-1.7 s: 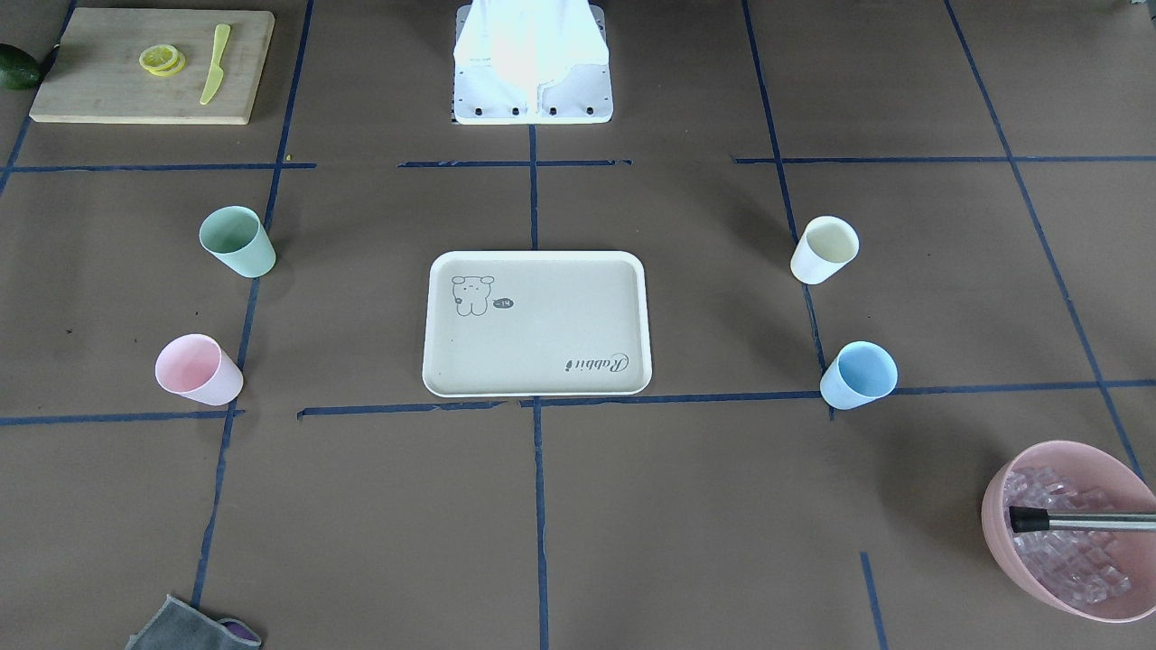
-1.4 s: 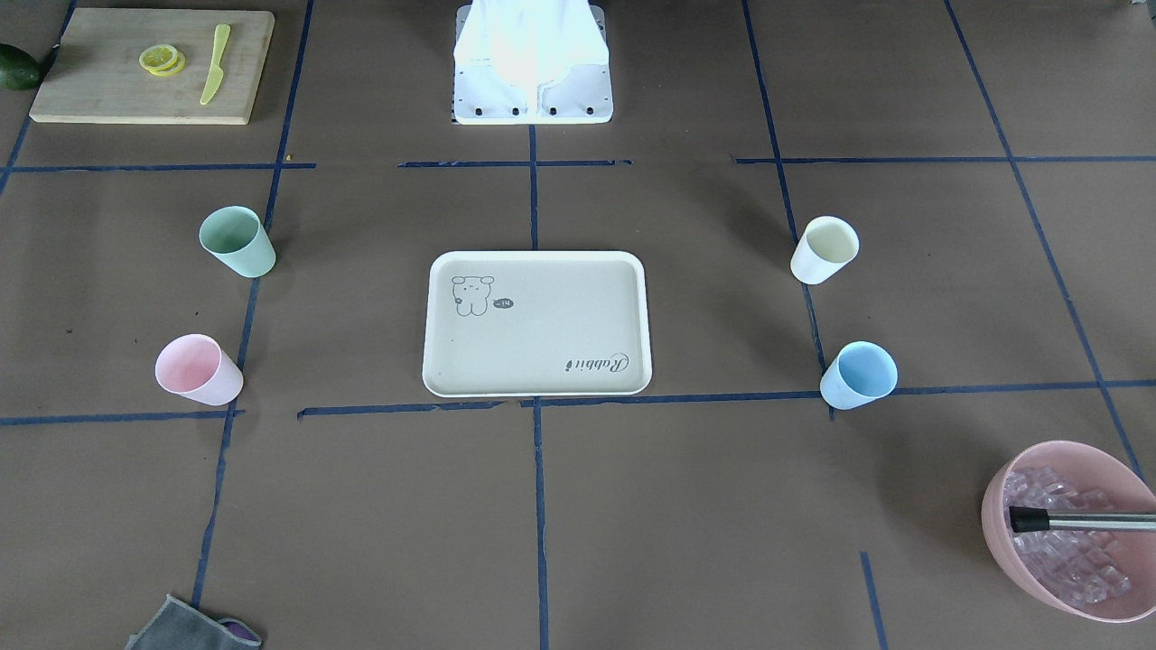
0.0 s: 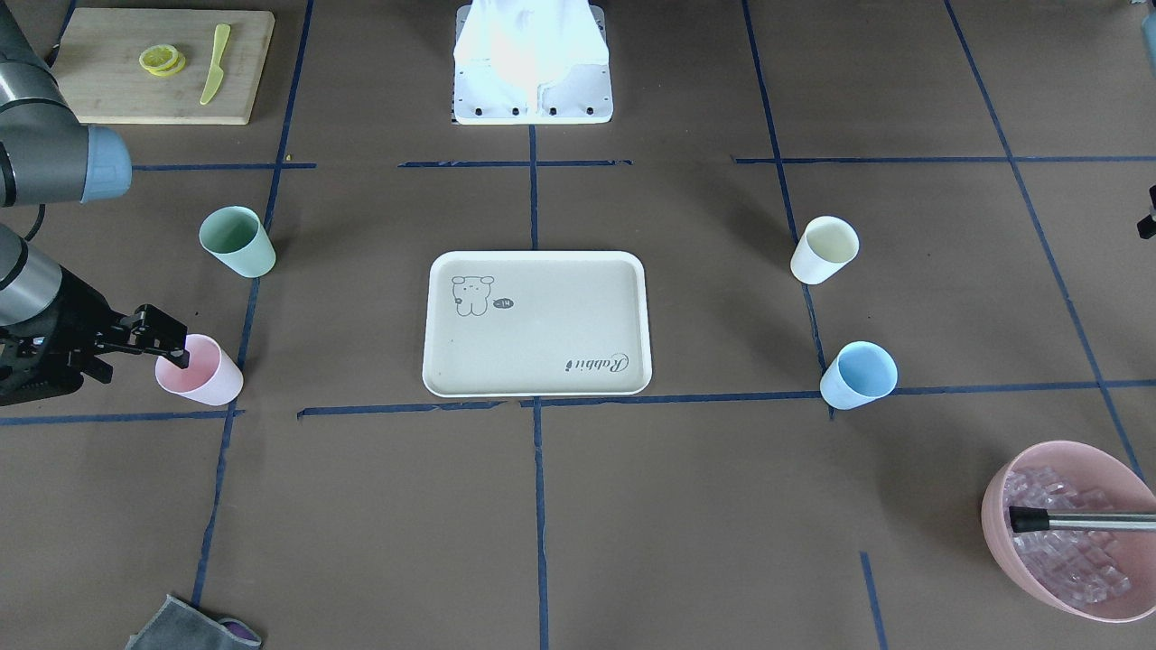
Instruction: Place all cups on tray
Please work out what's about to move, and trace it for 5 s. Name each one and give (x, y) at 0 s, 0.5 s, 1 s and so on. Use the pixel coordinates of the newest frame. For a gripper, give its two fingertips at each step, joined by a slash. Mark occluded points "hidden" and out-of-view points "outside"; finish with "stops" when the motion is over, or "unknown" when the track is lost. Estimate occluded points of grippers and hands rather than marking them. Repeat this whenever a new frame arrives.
pink cup: (199, 370) (207, 368) (219, 367) (313, 362) (413, 344) (460, 337) stops
robot's left gripper: outside/(1144, 233) outside/(1143, 234) outside/(1143, 234) outside/(1140, 235) outside/(1139, 236) outside/(1140, 236) outside/(1139, 237) (1129, 241)/(1058, 232) (989, 228)/(924, 231) (920, 227)/(862, 233) (872, 232)/(818, 241)
robot's right gripper: (185, 362)/(113, 376) (202, 364)/(146, 374) (196, 375)/(193, 375) (317, 365)/(315, 365) (430, 338)/(428, 337) (447, 337)/(429, 333) (433, 350)/(371, 341) (288, 358)/(217, 363) (118, 354)/(41, 374) (75, 345)/outside (74, 344)/outside

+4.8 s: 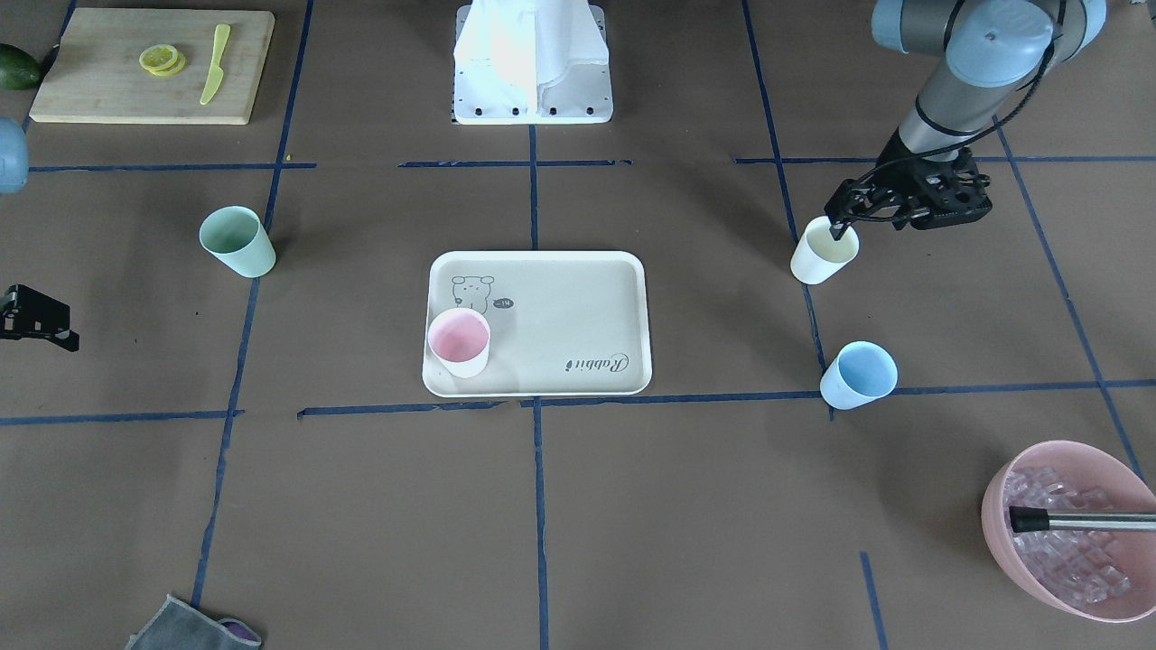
cream cup: (824, 249) (824, 249) (810, 251) (765, 256) (699, 258) (621, 258) (613, 258) stops
robot's left gripper: (893, 227)/(836, 236) (868, 236)/(816, 247) (840, 248)/(833, 250) (803, 250)/(800, 250) (691, 255)/(688, 256) (637, 252)/(634, 253) (631, 248)/(618, 254) (708, 211)/(651, 229) (837, 195)/(774, 200) (868, 194)/(803, 198) (868, 194)/(803, 198)
robot's right gripper: (74, 345)/outside (74, 344)/outside (75, 344)/outside (75, 344)/outside (75, 343)/outside (75, 342)/outside (75, 339)/outside (76, 334)/outside (129, 288)/(54, 299) (204, 251)/(133, 254) (211, 231)/(144, 236)

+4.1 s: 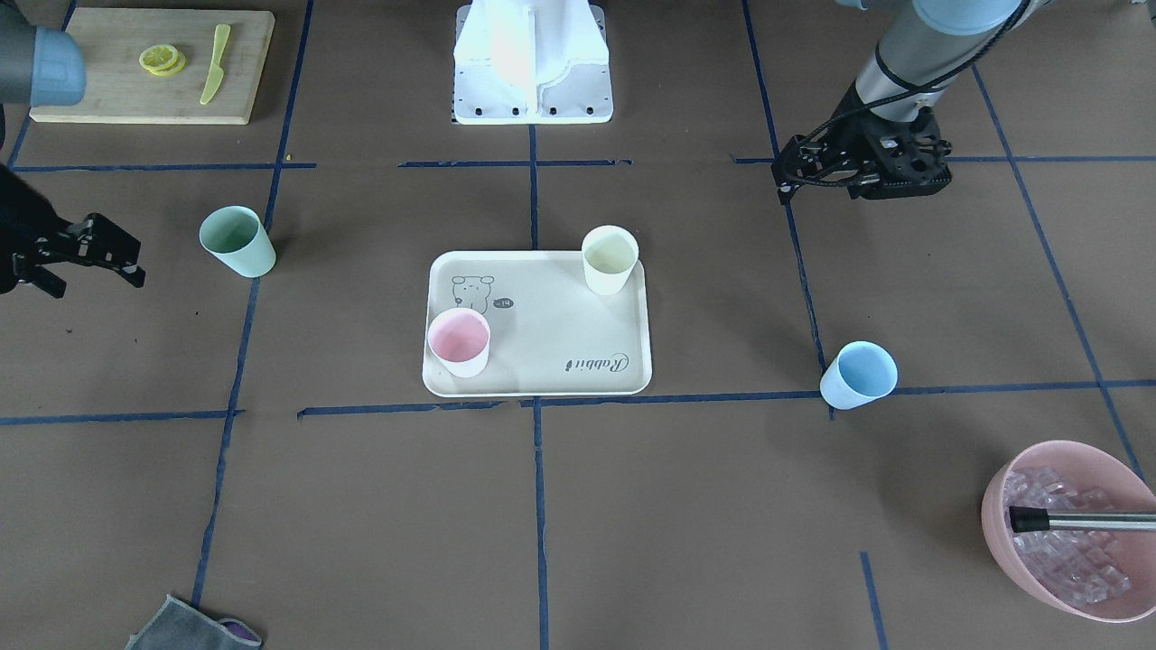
green cup: (237, 240) (237, 240) (237, 240) (236, 239) (239, 238) (285, 237) (332, 237) (378, 245) (423, 255) (453, 261) (452, 259)
robot's right gripper: (141, 281)/(66, 291) (208, 250)/(137, 253) (212, 228)/(146, 234) (226, 223)/(162, 230) (228, 230)/(190, 235) (244, 237)/(241, 237) (308, 239)/(305, 240) (391, 236)/(388, 236) (437, 244)/(434, 243) (447, 255)/(418, 252) (445, 265)/(382, 260)

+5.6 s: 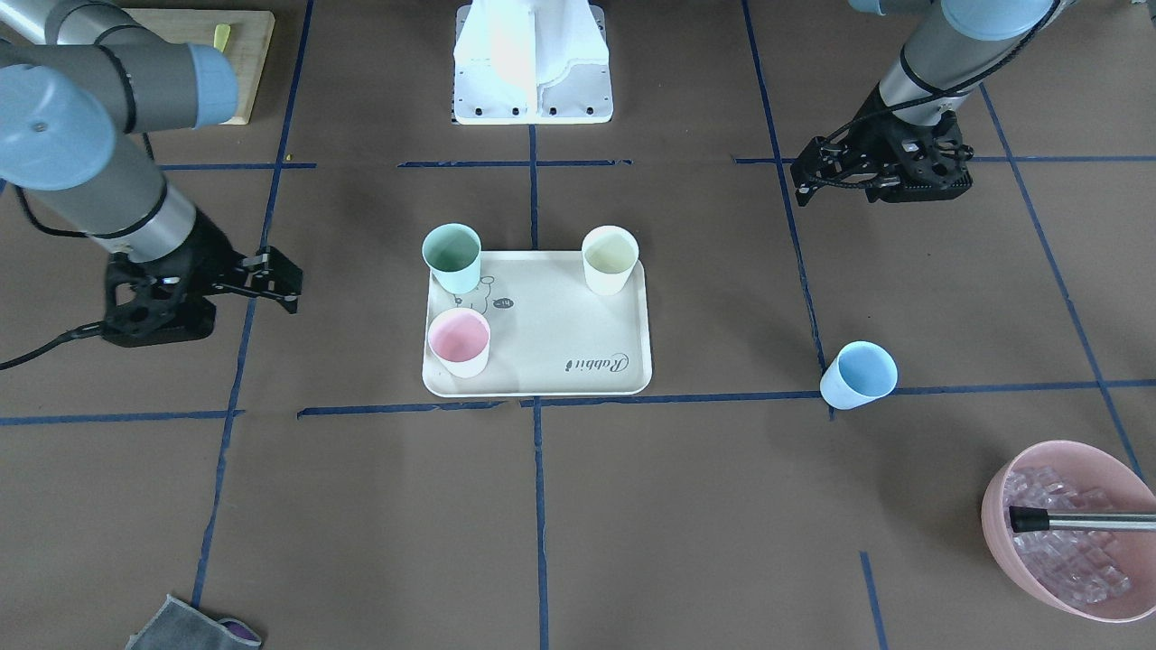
blue cup: (858, 374) (858, 374) (858, 374) (858, 374) (858, 374) (858, 374) (851, 377) (840, 381) (746, 371) (690, 354) (634, 337)
robot's left gripper: (866, 198)/(802, 201) (937, 237)/(867, 232) (990, 292)/(916, 288) (987, 324)/(914, 321) (957, 358)/(893, 363) (924, 363)/(868, 369) (887, 368)/(858, 372) (856, 380)/(854, 381) (753, 364)/(751, 365) (654, 333)/(652, 334) (629, 323)/(627, 324)
robot's right gripper: (295, 306)/(220, 315) (83, 306)/outside outside outside stops

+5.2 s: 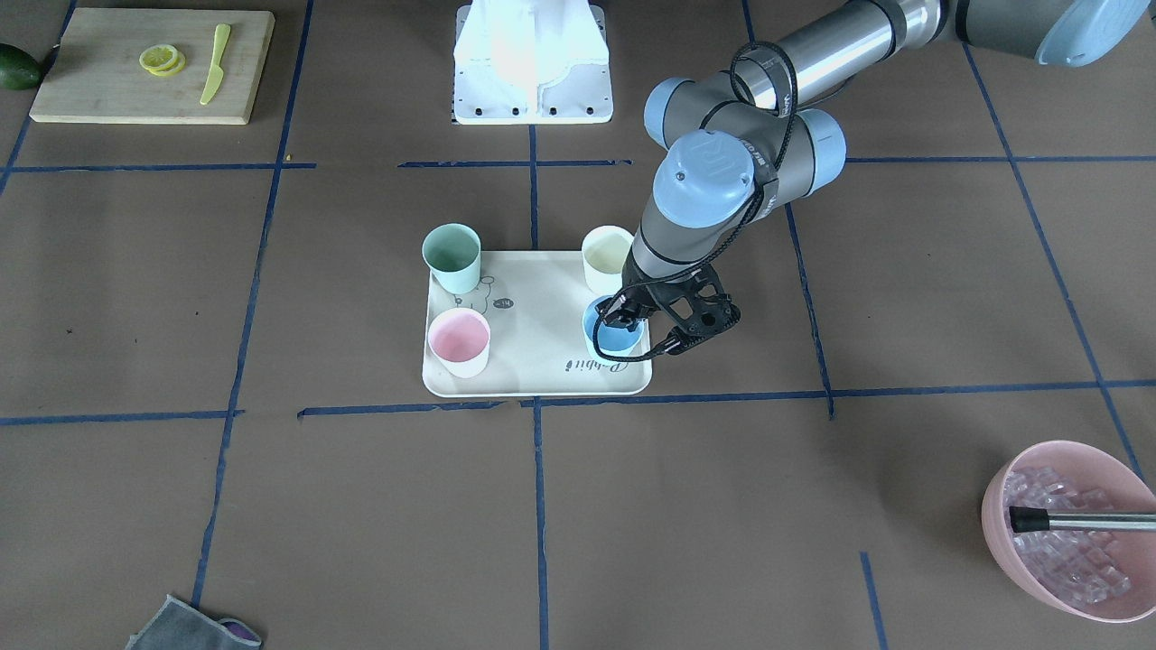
robot's left gripper: (631, 324)/(628, 325) (676, 316)/(637, 330) (838, 278)/(771, 288) (1085, 260)/(1010, 251) outside/(1146, 194) outside/(1151, 177) outside/(1149, 179) outside/(1151, 188) outside/(1151, 191) outside/(1152, 193) outside/(1154, 203)

